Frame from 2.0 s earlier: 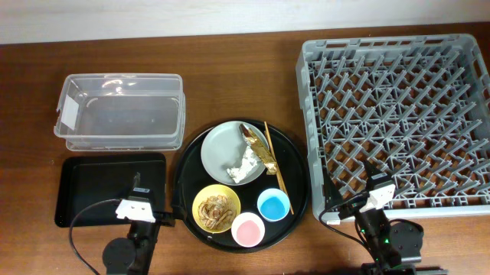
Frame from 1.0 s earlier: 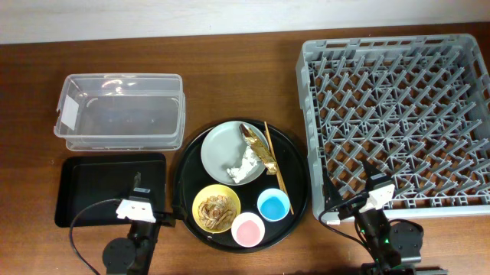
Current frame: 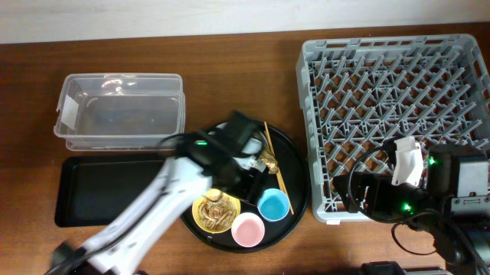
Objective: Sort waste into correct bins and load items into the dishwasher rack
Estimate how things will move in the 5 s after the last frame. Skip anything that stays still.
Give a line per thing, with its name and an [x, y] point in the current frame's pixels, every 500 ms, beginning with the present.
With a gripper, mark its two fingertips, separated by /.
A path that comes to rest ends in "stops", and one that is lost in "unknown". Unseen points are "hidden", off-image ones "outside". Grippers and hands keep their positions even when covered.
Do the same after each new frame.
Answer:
blue cup: [273, 205] [276, 190] [278, 174] [279, 151] [352, 151] [364, 170] [362, 167] [362, 167] hidden [362, 167] [362, 167]
pink cup: [248, 230] [248, 230] [248, 230] [248, 230] [248, 230] [248, 230] [250, 227] [261, 204] [264, 161] [286, 162] [415, 166]
robot's left gripper: [228, 182]/[259, 193] [252, 190]/[267, 199] [260, 157]/[260, 157] [269, 146]/[269, 146] [218, 144]/[243, 142] [219, 173]/[254, 184] [224, 228]/[243, 236] [246, 185]/[246, 185] [254, 160]/[254, 160] [246, 152]/[258, 162] [230, 156]/[254, 165]
robot's right gripper: [334, 181]/[372, 183] [335, 184]/[373, 187] [332, 180]/[369, 177] [287, 175]/[292, 152] [354, 161]/[372, 166] [358, 166]/[391, 179] [359, 176]/[400, 186] [335, 181]/[367, 177] [271, 179]/[276, 151] [276, 173]/[279, 157] [412, 163]/[432, 176]

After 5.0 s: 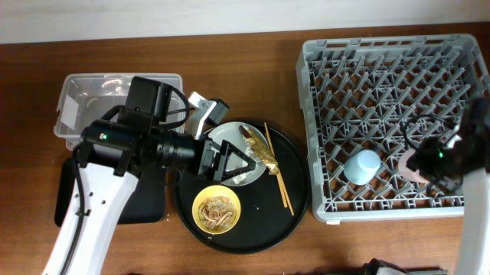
pink cup: [415, 166] [404, 166] stops
yellow bowl: [216, 209] [216, 209] [219, 213] [171, 190] [143, 175] [144, 171] [146, 167] [150, 166] [177, 184] [220, 215] [219, 212]
food scraps: [216, 212] [216, 212] hidden hidden [136, 185] [136, 190] stops
robot's left gripper: [230, 156]/[254, 165] [204, 182]/[241, 188] [240, 221]/[240, 221] [172, 174]/[172, 174] [148, 163]/[148, 163] [143, 161]/[143, 161] [151, 161]/[151, 161] [148, 158]/[148, 158] [196, 185]/[196, 185] [224, 174]/[252, 177] [241, 167]/[241, 167]
robot's right gripper: [412, 163]/[432, 176] [385, 147]/[417, 168] [357, 165]/[391, 177] stops

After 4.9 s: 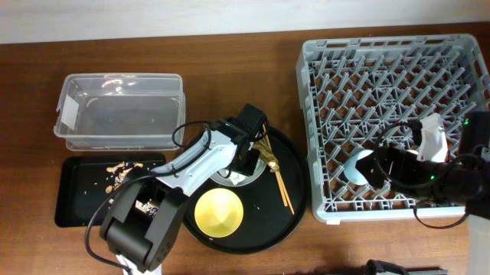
crumpled white napkin: [243, 167] [243, 167] [233, 162] [197, 143] [150, 115] stops
gold foil wrapper: [258, 149] [258, 149] [257, 150] [256, 150] [256, 150] [260, 151] [259, 151] [242, 136] hidden [150, 100] [150, 100]
grey plate: [234, 154] [234, 154] [234, 154] [234, 154] [234, 154] [228, 157] [225, 159] stops
wooden chopstick: [275, 164] [275, 164] [275, 164] [275, 164] [275, 164] [273, 159] hidden [247, 150] stops
robot's left gripper: [234, 163]/[246, 167] [231, 148]/[256, 156] [248, 163]/[249, 163] [171, 101]/[171, 101] [225, 129]/[244, 130] [262, 158]/[262, 158] [262, 149]/[262, 149] [243, 146]/[243, 146] [140, 123]/[173, 111] [105, 162]/[159, 155] [133, 171]/[173, 170]

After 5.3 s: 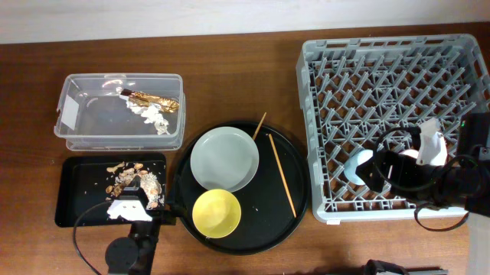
yellow bowl: [217, 213] [217, 213] [230, 201] [311, 143] [404, 105] [371, 132] stops
grey plate: [224, 159] [224, 159] [224, 159] [222, 160] [222, 160] [222, 160] [231, 163] [310, 111] [352, 82] [342, 93] [332, 105]
robot's right gripper: [356, 171]/[394, 184] [315, 173]/[347, 171] [240, 213]/[243, 212] [385, 126]/[385, 127] [416, 114]/[416, 114] [301, 135]/[330, 133] [255, 179]/[256, 179] [389, 88]/[389, 88] [365, 109]/[365, 109] [283, 149]/[304, 145] [281, 179]/[283, 178]

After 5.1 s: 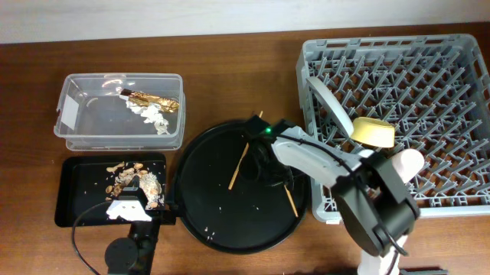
wooden chopstick: [282, 176] [290, 166] [295, 156] [317, 148] [326, 147] stops
wooden chopstick: [246, 150] [246, 152] [247, 155] [246, 154] [246, 156] [279, 155] [328, 149] stops
robot's right gripper: [284, 181]/[284, 180] [273, 173]/[291, 166] [287, 182]/[287, 182] [314, 159]/[329, 155] [233, 170]/[248, 168] [286, 152]/[286, 151] [308, 156]/[324, 151] [359, 180]/[411, 171] [327, 171]/[364, 160] stops

